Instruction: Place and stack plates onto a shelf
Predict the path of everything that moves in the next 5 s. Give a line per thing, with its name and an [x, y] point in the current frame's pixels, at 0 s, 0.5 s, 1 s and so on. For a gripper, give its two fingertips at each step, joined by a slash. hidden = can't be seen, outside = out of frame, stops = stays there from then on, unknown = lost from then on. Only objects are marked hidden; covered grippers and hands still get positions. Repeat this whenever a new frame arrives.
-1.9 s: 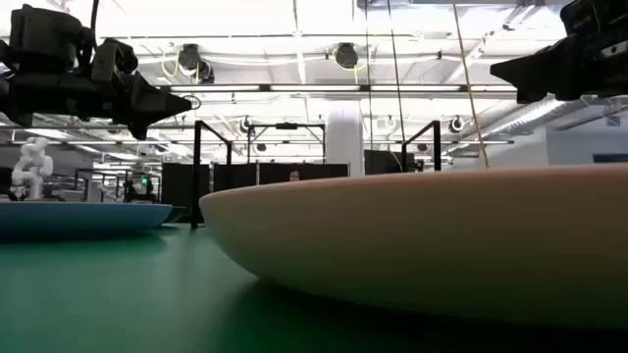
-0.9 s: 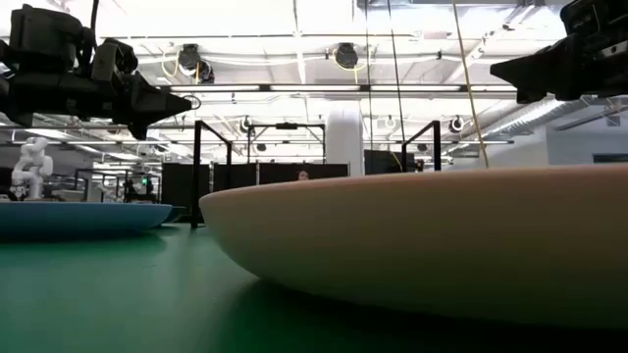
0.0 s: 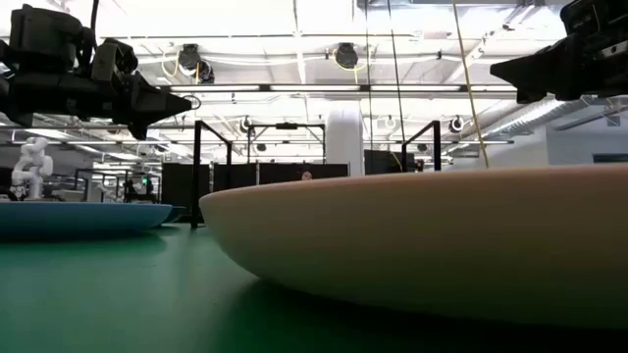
robot's right gripper: [496, 83]/[496, 83] [496, 83]/[496, 83] [496, 83]/[496, 83] [496, 83]/[496, 83] [496, 83]/[496, 83] [496, 83]/[496, 83] [496, 79]/[496, 79] [495, 33]/[495, 33] [472, 97]/[472, 97] [450, 128]/[432, 124] [457, 224]/[436, 212]

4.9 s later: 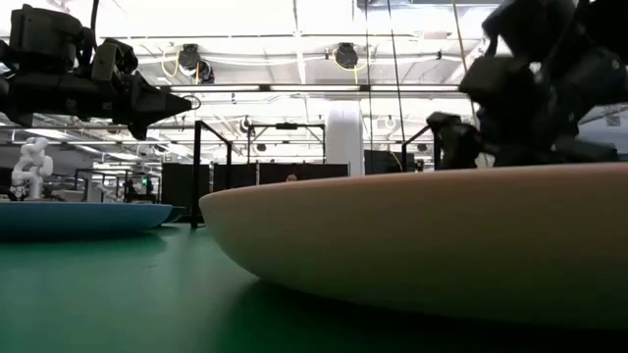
purple plate: hidden hidden hidden [339, 129] [313, 143] [290, 157] [281, 174] [273, 190] stops
robot's left gripper: [192, 104]/[192, 104] [192, 104]/[192, 104] [192, 104]/[192, 104] [192, 104]/[192, 104] [192, 104]/[192, 104] [192, 104]/[192, 104] [192, 104]/[192, 104] [192, 104]/[192, 104] [192, 104]/[192, 104] [192, 102]/[192, 102] [200, 61]/[200, 61]
robot's right gripper: [459, 214]/[437, 201] [438, 231]/[429, 222] [401, 164]/[401, 163] [361, 137]/[361, 137] [334, 118]/[334, 118] [289, 166]/[289, 166] [280, 188]/[280, 188] [276, 164]/[276, 158] [332, 41]/[327, 45] [431, 28]/[419, 37] [444, 34]/[431, 42]

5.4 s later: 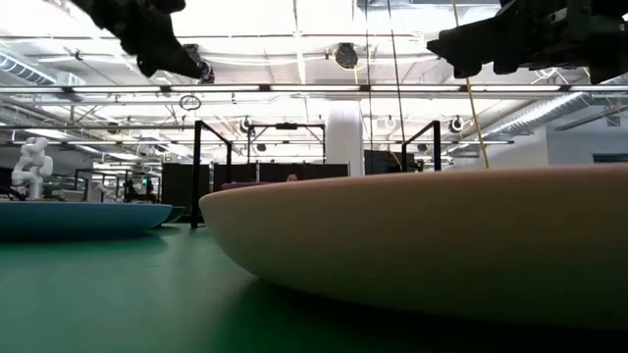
blue plate: [69, 220] [69, 220] [69, 220] [74, 212] [133, 159] [217, 113] [266, 131] [273, 169] [273, 181] stops
robot's left gripper: [200, 78]/[200, 77] [142, 149]/[142, 149] [105, 172]/[101, 168] [85, 226]/[78, 233] [76, 206]/[75, 206] [241, 74]/[241, 74] [278, 125]/[278, 125] [278, 168]/[278, 169] [279, 165]/[279, 166] [295, 74]/[295, 73] [252, 24]/[254, 13]
robot's right gripper: [444, 39]/[431, 46] [447, 28]/[434, 36] [448, 25]/[434, 35] [448, 28]/[435, 38] [448, 29]/[435, 38] [447, 30]/[434, 39] [448, 28]/[435, 38] [448, 32]/[435, 41] [448, 33]/[435, 43] [447, 42]/[435, 50] [444, 63]/[434, 71]

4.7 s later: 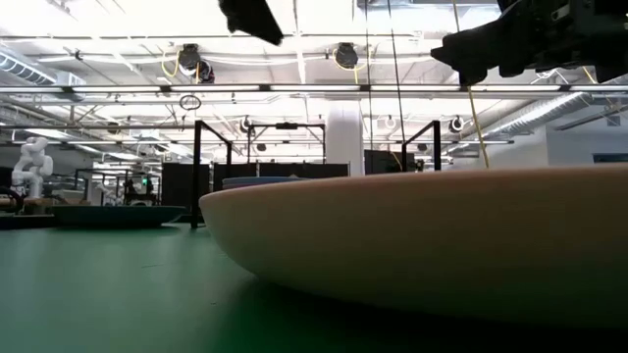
peach plate: hidden hidden hidden hidden hidden hidden hidden hidden [402, 102] [310, 125] [288, 158]
robot's left gripper: [279, 44]/[281, 39] [242, 3]/outside [240, 43]/[244, 27] [236, 48]/[240, 31] [236, 48]/[240, 31] [236, 48]/[240, 32] [237, 48]/[240, 32] [236, 48]/[240, 32] [236, 45]/[240, 31] [225, 51]/[229, 37] [217, 61]/[222, 49]
robot's right gripper: [447, 45]/[435, 53] [443, 90]/[436, 96] [457, 124]/[456, 124] [462, 168]/[463, 164] [478, 199]/[480, 192] [485, 206]/[486, 199] [486, 205]/[486, 205] [462, 149]/[462, 149] [385, 67]/[385, 67] [301, 117]/[301, 117] [289, 159]/[289, 159]

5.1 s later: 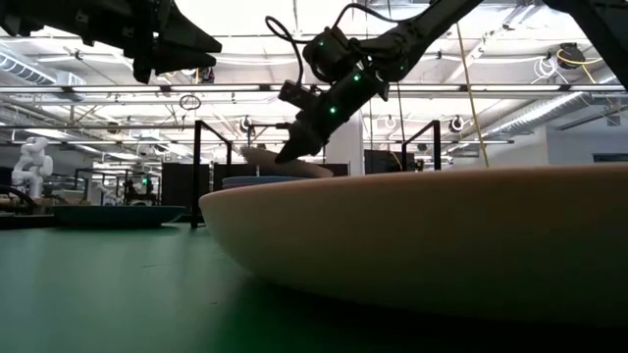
peach plate: [286, 164] [276, 178] stops
peach plate: [461, 242] [461, 242] [461, 242] [461, 242] [462, 242] [466, 241] [426, 215] [355, 172] [285, 130] [277, 152] [277, 175]
robot's left gripper: [217, 61]/[222, 48] [217, 61]/[222, 48] [227, 83]/[229, 65] [279, 119]/[282, 94] [293, 179]/[302, 146] [280, 239]/[296, 215] [281, 237]/[282, 235] [281, 99]/[282, 99] [237, 120]/[237, 120] [244, 135]/[250, 131] [245, 57]/[249, 50]
robot's right gripper: [287, 158]/[287, 158] [288, 148]/[291, 144] [339, 59]/[339, 62] [425, 37]/[420, 45] [448, 17]/[440, 27] outside/[450, 7] outside outside outside outside outside

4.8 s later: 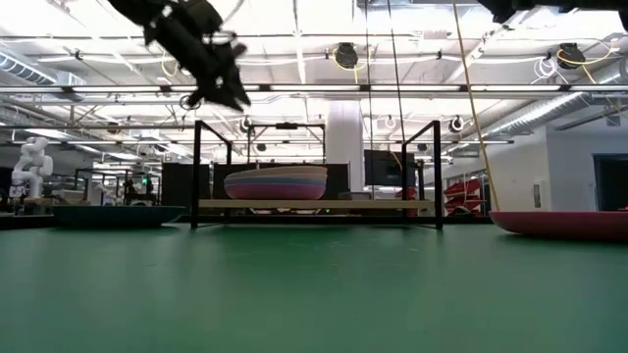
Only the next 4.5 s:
red plate: [581, 225] [581, 225] [581, 225] [581, 225] [581, 225] [581, 225] [581, 224] [579, 222] [577, 221] [484, 167]
robot's left gripper: [245, 109]/[251, 103] [234, 23]/[238, 13] [232, 28]/[234, 15] [235, 22]/[236, 9] [235, 22]/[236, 9] [235, 23]/[236, 10] [236, 28]/[237, 14] [236, 30]/[237, 17] stops
robot's right gripper: outside [449, 7]/[444, 16] [418, 46]/[413, 50] [436, 121]/[432, 121] [474, 140]/[467, 141] [519, 159]/[513, 159] [544, 202]/[538, 198] [556, 220]/[549, 215] [557, 221]/[554, 218] [521, 183]/[521, 183]

